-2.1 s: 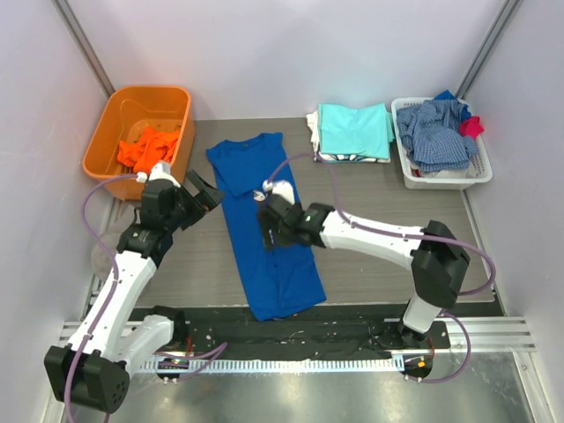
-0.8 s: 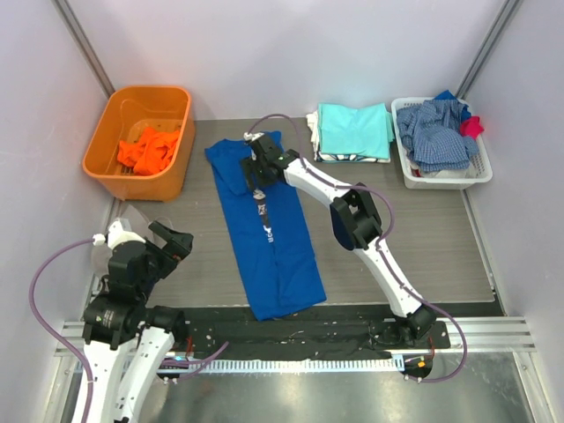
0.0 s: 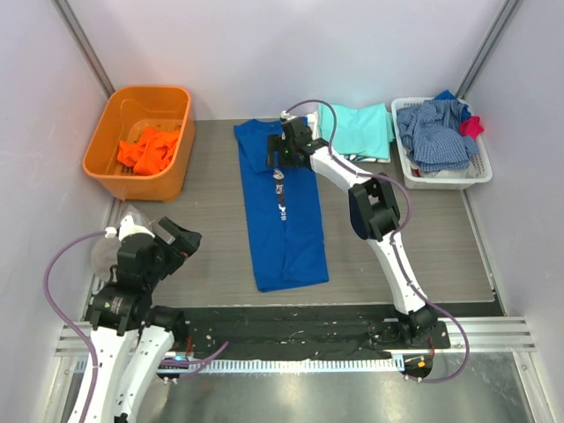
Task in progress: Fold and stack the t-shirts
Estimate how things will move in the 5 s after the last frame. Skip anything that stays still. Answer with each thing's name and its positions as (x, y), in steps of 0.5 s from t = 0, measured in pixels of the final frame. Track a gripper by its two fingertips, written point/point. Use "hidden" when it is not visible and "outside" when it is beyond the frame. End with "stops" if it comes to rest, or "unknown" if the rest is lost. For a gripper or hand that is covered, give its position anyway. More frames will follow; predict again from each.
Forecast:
blue t-shirt: (281, 203) (281, 203) (281, 203) (281, 203) (281, 203) (281, 203) (279, 204) (274, 205) (274, 205) (274, 208) (276, 216)
robot's left gripper: (177, 254)/(199, 234) (202, 261)/(222, 244) (228, 247)/(252, 234) (242, 259)/(269, 252) (244, 281)/(271, 275) (250, 280)/(264, 275) (247, 276)/(247, 276) (238, 281)/(239, 281) (239, 280)/(239, 280) (239, 280)/(239, 279) (241, 291)/(241, 291)
robot's right gripper: (266, 165)/(286, 164) (295, 152)/(319, 151) (317, 213)/(341, 213) (321, 217)/(345, 217) (323, 220)/(347, 221) (324, 222)/(348, 223) (326, 234)/(350, 235) (304, 269)/(327, 269) (304, 279)/(320, 280) (304, 283)/(304, 283) (309, 299)/(309, 299)

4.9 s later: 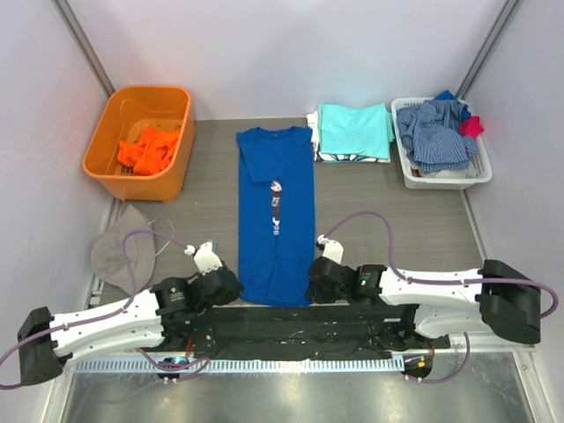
blue t-shirt: (276, 216) (277, 217) (278, 204) (278, 196) (278, 192) (278, 190) (278, 190) (278, 190) (277, 191) (276, 196) (275, 219)
robot's left gripper: (241, 286)/(241, 285) (248, 283)/(249, 283) (230, 241)/(230, 241) (235, 219)/(235, 219) (241, 194)/(241, 194) (212, 186)/(239, 175) (212, 235)/(239, 225) (220, 239)/(245, 229) (236, 236)/(245, 233) (243, 236)/(243, 235) (238, 263)/(238, 263)
robot's right gripper: (308, 295)/(308, 295) (309, 293)/(310, 293) (322, 238)/(322, 238) (312, 213)/(312, 213) (309, 196)/(309, 196) (313, 180)/(334, 185) (312, 231)/(333, 233) (307, 236)/(326, 238) (305, 235)/(321, 236) (314, 243)/(314, 243) (307, 267)/(307, 267)

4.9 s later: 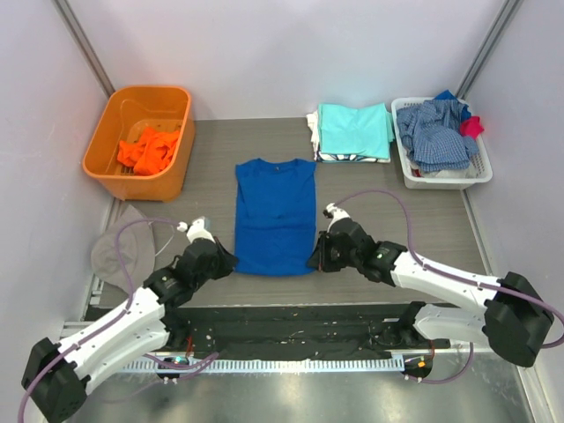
blue t-shirt: (275, 218) (278, 229) (278, 220) (278, 214) (278, 210) (276, 205) (276, 204) (276, 204) (276, 204) (274, 220) (272, 240)
robot's left gripper: (236, 258)/(236, 258) (240, 263)/(241, 263) (242, 235)/(243, 235) (235, 215)/(235, 215) (243, 190)/(244, 190) (242, 177)/(243, 177) (212, 166)/(237, 153) (233, 213)/(260, 204) (242, 222)/(268, 212) (239, 214)/(263, 202) (234, 178)/(259, 167)
robot's right gripper: (308, 264)/(308, 264) (309, 272)/(309, 272) (304, 244)/(304, 244) (317, 229)/(317, 229) (316, 200)/(316, 200) (311, 182)/(311, 182) (316, 167)/(333, 171) (303, 171)/(318, 168) (292, 175)/(305, 171) (304, 206)/(319, 205) (304, 253)/(325, 251)

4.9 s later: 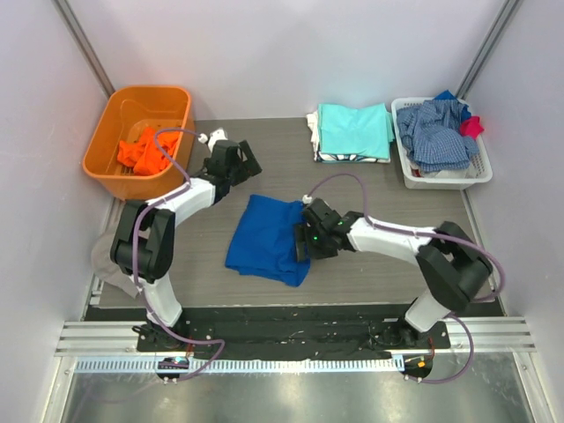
robot's left gripper: (235, 178)/(259, 166) (233, 213)/(258, 202) (245, 215)/(270, 204) (263, 228)/(285, 216) stops
robot's right gripper: (298, 257)/(318, 255) (316, 222)/(338, 222) (315, 230)/(337, 230) (307, 222)/(329, 222) (295, 212)/(309, 213) (312, 226)/(318, 226) (327, 232)/(334, 232) (302, 239)/(310, 238) (271, 245)/(279, 243) (288, 271)/(297, 269) (306, 254)/(318, 252)

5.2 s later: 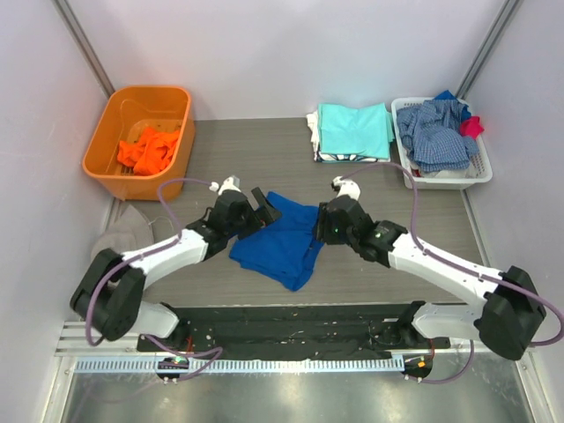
blue t-shirt: (280, 240) (287, 237) (293, 235) (292, 241) (289, 244) stops
robot's left gripper: (257, 226)/(280, 213) (250, 240)/(274, 229) (265, 246)/(287, 234) (246, 227)/(265, 210) (246, 218)/(267, 204) (238, 208)/(260, 193) (263, 226)/(287, 216) (265, 230)/(289, 219) stops
robot's right gripper: (314, 230)/(327, 230) (286, 222)/(296, 219) (288, 229)/(298, 225) (290, 237)/(303, 236) (291, 229)/(308, 228) (326, 221)/(351, 222) (320, 238)/(342, 239) (312, 239)/(331, 242) (310, 238)/(326, 242) (309, 239)/(324, 242) (308, 241)/(321, 243)

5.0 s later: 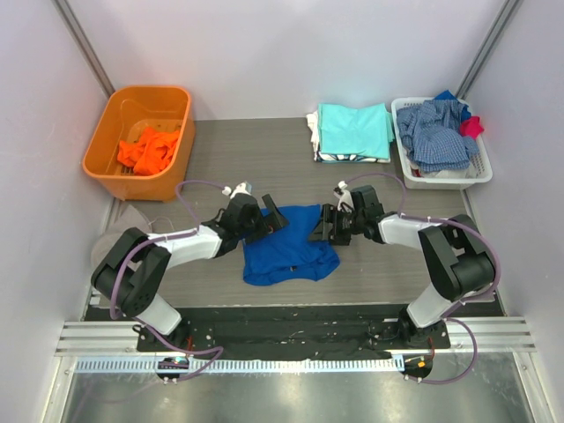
blue t-shirt: (287, 245) (286, 248) (289, 214) (268, 191) (264, 169) (270, 145) (285, 128) (304, 120) (327, 121) (336, 121) (344, 120)
robot's left gripper: (264, 233)/(287, 222) (263, 234)/(286, 223) (241, 202)/(266, 191) (229, 230)/(255, 219) (221, 240)/(246, 227) (219, 249)/(243, 236) (219, 251)/(243, 237) (218, 251)/(242, 237) stops
robot's right gripper: (308, 241)/(321, 243) (315, 248)/(316, 248) (311, 199)/(311, 199) (289, 173)/(290, 173) (282, 156)/(283, 156) (291, 136)/(292, 136) (306, 123)/(306, 123) (314, 95)/(315, 95) (341, 100)/(341, 100) (355, 102)/(356, 102) (369, 105)/(370, 106)

